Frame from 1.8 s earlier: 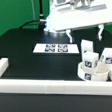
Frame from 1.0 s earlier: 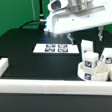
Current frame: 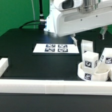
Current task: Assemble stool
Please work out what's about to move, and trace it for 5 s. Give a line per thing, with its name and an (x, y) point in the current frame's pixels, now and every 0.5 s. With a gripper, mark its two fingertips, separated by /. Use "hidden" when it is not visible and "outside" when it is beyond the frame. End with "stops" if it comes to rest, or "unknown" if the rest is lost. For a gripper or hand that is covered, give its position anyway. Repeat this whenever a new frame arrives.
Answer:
white stool leg: (87, 52) (87, 52) (87, 52) (87, 52) (87, 52) (87, 52) (89, 51) (90, 51) (94, 51) (98, 51) (100, 51)
white stool leg: (90, 63) (90, 63) (90, 63) (90, 63) (90, 63) (90, 63) (87, 62) (82, 61) (82, 59) (82, 58) (82, 56)
white stool leg: (107, 59) (107, 59) (107, 59) (107, 59) (107, 59) (107, 59) (107, 60) (105, 62) (104, 63) (103, 63) (100, 63)
gripper: (79, 45)/(98, 40) (81, 47)/(94, 40) (82, 48)/(91, 41) (83, 50)/(92, 43) (86, 50)/(92, 44) (86, 49)/(91, 45) (85, 49)/(93, 46) (85, 49)/(95, 47) (88, 48)/(98, 47) (93, 47)/(104, 48) (96, 47)/(105, 49)

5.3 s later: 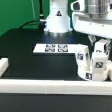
round white stool seat: (93, 71) (93, 71) (93, 70) (92, 69) stops
white stool leg: (101, 51) (102, 51) (103, 52) (104, 54) (105, 55) stops
white stool leg: (83, 56) (83, 55) (84, 53) (85, 52) stops
white stool leg: (99, 63) (98, 63) (92, 61) (89, 59) stops
gripper: (97, 47)/(106, 49) (97, 47)/(106, 49) (99, 46)/(106, 49) (97, 45)/(109, 51) (98, 42)/(111, 48) (97, 40)/outside (98, 40)/outside (97, 42)/outside (103, 44)/outside (106, 45)/outside (109, 49)/(107, 40)

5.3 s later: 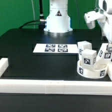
white stool leg: (105, 55) (105, 55) (105, 55) (104, 55) (103, 55) (104, 56) (104, 57) (102, 57) (102, 57) (103, 57) (103, 56)
white stool leg: (85, 52) (85, 52) (85, 52) (85, 52) (87, 51) (89, 51) (89, 52) (88, 52) (88, 52) (89, 52) (90, 51)
white stool leg: (89, 59) (89, 59) (89, 59) (86, 59) (83, 58) (85, 58) (85, 58) (85, 59) (87, 60) (87, 60) (86, 58)
gripper: (110, 50)/(105, 42) (106, 53)/(102, 46) (104, 52)/(103, 47) (99, 52)/(103, 48) (98, 51)/(105, 48) (98, 51)/(108, 49) (98, 51)/(109, 51) (98, 50)/(109, 51) (100, 50)/(109, 52) (103, 50)/(110, 53) (106, 49)/(109, 53)

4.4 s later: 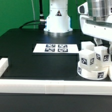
round white stool seat: (93, 70) (92, 68) (91, 68) (89, 68) stops
white stool leg: (103, 57) (103, 56) (100, 56) (96, 56) stops
white stool leg: (88, 53) (90, 51) (90, 51) (87, 51) stops
white stool leg: (87, 60) (86, 58) (83, 57) (80, 58) stops
gripper: (103, 50)/(110, 53) (106, 50)/(109, 53) (107, 49)/(108, 53) (106, 47)/(110, 53) (105, 45)/outside (101, 42)/outside (98, 43)/outside (97, 43)/outside (97, 45)/outside (99, 48)/(109, 42) (99, 49)/(103, 43)

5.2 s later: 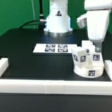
round white stool seat: (89, 68) (89, 68) (89, 68) (89, 68) (88, 68) (90, 67) (91, 67) stops
white stool leg: (96, 56) (96, 56) (96, 56) (97, 56) (97, 56) (98, 56) (99, 56) (99, 56) (99, 57) (101, 57) (102, 57)
white stool leg: (87, 51) (87, 51) (87, 51) (87, 51) (89, 51) (94, 51) (96, 51) stops
white stool leg: (80, 58) (80, 58) (80, 58) (79, 58) (79, 57) (80, 55) stops
gripper: (99, 51)/(101, 44) (96, 54)/(98, 47) (96, 53)/(97, 49) (95, 53)/(98, 49) (93, 53)/(100, 50) (93, 52)/(102, 50) (94, 51)/(104, 51) (94, 51)/(105, 51) (96, 50)/(106, 52) (99, 50)/(106, 53) (101, 50)/(105, 53)

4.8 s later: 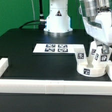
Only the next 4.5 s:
round white stool seat: (92, 68) (92, 67) (91, 67) (91, 67) (91, 67) (91, 67) (91, 67) (90, 67) (90, 67) (89, 67)
white stool leg: (102, 57) (102, 57) (102, 57) (102, 57) (102, 57) (102, 57) (102, 57) (101, 57) (100, 57) (99, 57)
white stool leg: (96, 51) (96, 51) (95, 51) (95, 51) (95, 51) (95, 51) (95, 51) (95, 51) (94, 51) (93, 51)
white stool leg: (81, 55) (80, 55) (80, 54) (80, 54) (80, 54) (80, 54) (80, 54) (79, 54) (79, 54) (78, 54)
gripper: (101, 50)/(105, 53) (100, 49)/(106, 53) (99, 46)/(109, 51) (95, 48)/(111, 50) (96, 47)/outside (95, 48)/outside (94, 50)/outside (94, 51)/(110, 45) (98, 52)/(104, 46) (101, 51)/(103, 45)

